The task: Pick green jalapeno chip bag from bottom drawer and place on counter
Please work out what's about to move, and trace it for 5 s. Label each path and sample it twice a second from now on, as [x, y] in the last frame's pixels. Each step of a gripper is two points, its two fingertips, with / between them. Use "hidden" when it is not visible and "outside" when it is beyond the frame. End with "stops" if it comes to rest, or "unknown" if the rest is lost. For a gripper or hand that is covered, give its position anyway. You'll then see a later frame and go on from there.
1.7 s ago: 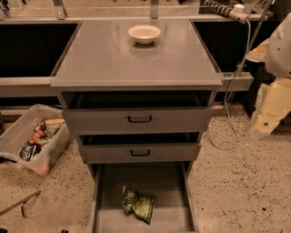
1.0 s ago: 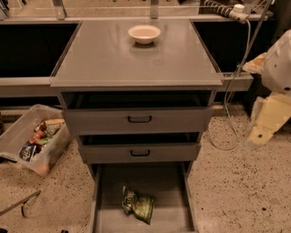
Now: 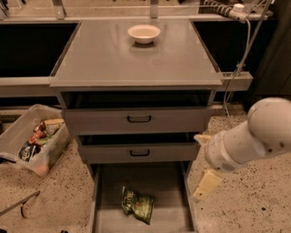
robot gripper: [194, 137]/[195, 200] [194, 134]/[192, 196] [192, 137]/[186, 196] [176, 163]/[169, 217] [170, 174]/[159, 225] [168, 176]/[154, 225] [166, 177]/[153, 224] [157, 179]/[144, 221] [150, 183]/[136, 221] [147, 183]/[134, 220] [145, 185]/[133, 221]

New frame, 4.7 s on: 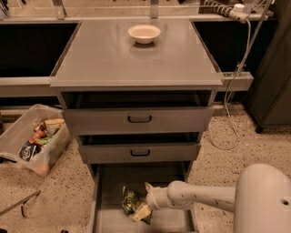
green jalapeno chip bag: [138, 205] [138, 205] [138, 204] [137, 205] [136, 206] [136, 210] [136, 208] [126, 197] [121, 192] [120, 190] [122, 177]
robot gripper: [145, 183]/[133, 220] [145, 186]/[132, 222] [144, 190]/[132, 224] [144, 192]/[132, 223] [141, 193]/[131, 216] [139, 201]/[133, 215] [137, 202]/[134, 211] [128, 191]/[124, 202] [123, 185]/[120, 198] [123, 184]/[119, 196] [125, 170]/[121, 183]

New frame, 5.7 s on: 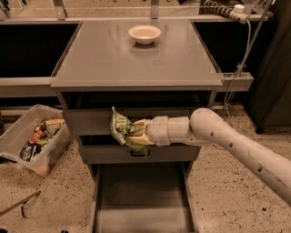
green jalapeno chip bag: [127, 132] [123, 116] [119, 101] [116, 85] [113, 68] [112, 50] [114, 32] [127, 25] [132, 33] [137, 41] [138, 47]
robot gripper: [132, 124]/[128, 138] [128, 108]/[123, 123] [125, 91]/[119, 108] [122, 75]/[115, 93] [120, 58]/[113, 76] [119, 40]/[112, 59] [120, 20]/[112, 40] [133, 14]/[125, 33] [137, 25]/[130, 40] [141, 35]/[135, 46] [141, 41]/[136, 51]

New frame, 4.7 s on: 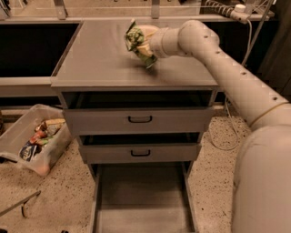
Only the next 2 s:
green jalapeno chip bag: [139, 44] [138, 48] [137, 52] [135, 54] [131, 60]
robot gripper: [142, 39]/[137, 48] [140, 43]/[135, 52] [139, 46]/[133, 56] [142, 44]/[131, 60] [152, 35]/[126, 72]

